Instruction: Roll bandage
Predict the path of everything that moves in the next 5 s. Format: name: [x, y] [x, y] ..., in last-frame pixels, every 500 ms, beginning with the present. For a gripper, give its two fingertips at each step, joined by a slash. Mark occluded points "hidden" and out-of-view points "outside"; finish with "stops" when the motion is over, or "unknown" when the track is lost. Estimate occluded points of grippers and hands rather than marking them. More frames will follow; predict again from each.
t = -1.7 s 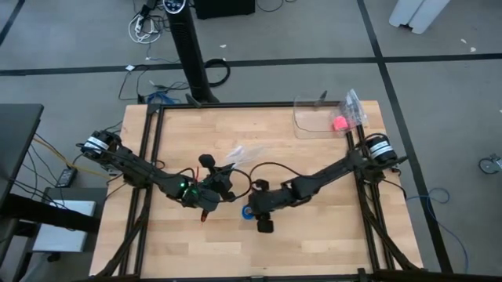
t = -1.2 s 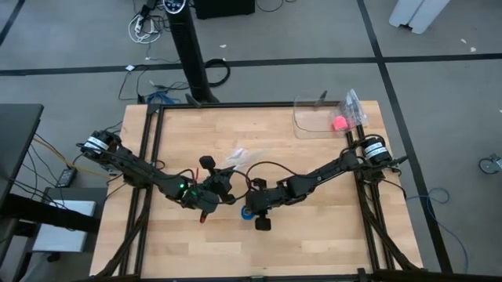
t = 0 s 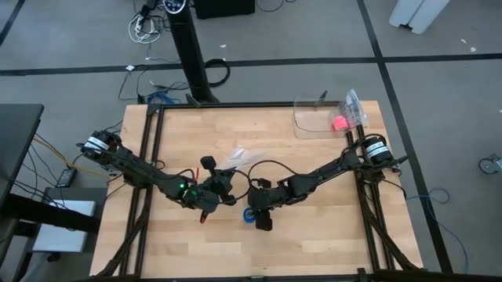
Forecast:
blue bandage roll: [249, 215] [254, 196] [259, 178] [261, 167] [260, 173] [259, 180] [256, 187] [251, 185] [251, 191] [249, 189] [247, 186]
clear plastic zip bag: [246, 161] [246, 163] [247, 165] [249, 169] [255, 174] [258, 180] [256, 185] [253, 183] stops
robot's left gripper: [237, 168]/[237, 168] [238, 169]/[238, 169] [242, 174]/[242, 174] [244, 175]/[244, 175] [248, 177]/[248, 177] [250, 184]/[250, 184] [246, 175]/[246, 175] [244, 179]/[244, 179] stops
robot's right gripper: [250, 214]/[251, 205] [254, 209]/[254, 208] [265, 172]/[265, 172] [265, 165]/[265, 165] [257, 172]/[257, 171] [268, 178]/[269, 169] [269, 189]/[269, 186] [259, 188]/[259, 182] [243, 184]/[243, 178] [242, 184]/[242, 181] [249, 182]/[249, 181]

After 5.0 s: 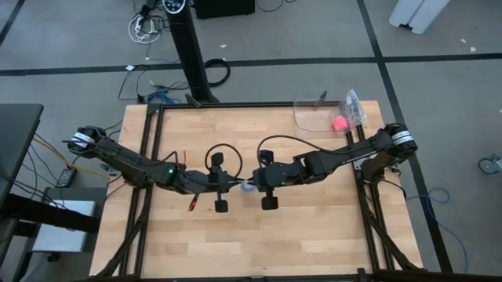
blue bandage roll: [247, 186] [246, 187] [244, 187] [250, 188] [251, 189] [253, 188] [269, 160] [307, 122] hidden hidden [324, 120]
clear plastic zip bag: [250, 184] [250, 185] [249, 185] [253, 186] [254, 186] [254, 183] [267, 151] [303, 109] [336, 97] [332, 106] [328, 112]
robot's left gripper: [244, 181]/[244, 181] [244, 180]/[244, 180] [242, 179]/[242, 179] [242, 179]/[242, 179] [243, 178]/[243, 178] [243, 177]/[243, 178] [236, 159]/[237, 162] [229, 152]/[234, 160] stops
robot's right gripper: [249, 182]/[249, 181] [263, 182]/[263, 181] [275, 183]/[275, 182] [279, 182]/[279, 177] [268, 186]/[268, 178] [262, 182]/[262, 178] [272, 160]/[272, 160] [321, 108]/[321, 108] [341, 102]/[341, 102] [337, 107]/[337, 107] [334, 101]/[334, 101]

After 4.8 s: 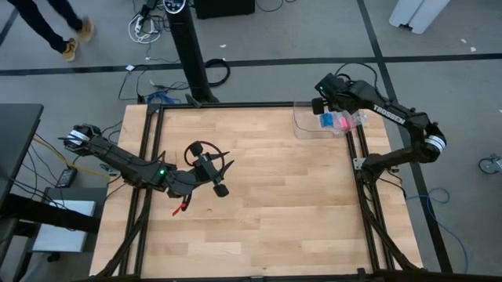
blue bandage roll: [326, 120] [321, 121] [315, 121] stops
clear plastic zip bag: [330, 112] [325, 111] [320, 110] stops
robot's left gripper: [229, 152]/[234, 160] [228, 155]/[232, 163] [228, 155]/[232, 163] [230, 158]/[234, 166] [243, 187]/[243, 188] [247, 178]/[247, 178] [242, 159]/[242, 159] [225, 153]/[225, 153] [214, 158]/[214, 158] [208, 155]/[208, 155] [200, 156]/[200, 156]
robot's right gripper: [334, 104]/[334, 104] [337, 97]/[337, 97] [330, 109]/[330, 109] [328, 100]/[334, 99] [319, 110]/[319, 110] [311, 123]/[311, 122] [309, 140]/[309, 140] [305, 162]/[305, 162] [315, 159]/[315, 159] stops

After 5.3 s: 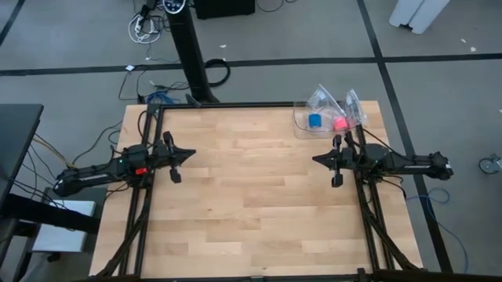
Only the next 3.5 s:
robot's right gripper: [313, 158]/[313, 158] [312, 153]/[312, 153] [311, 150]/[311, 149] stops

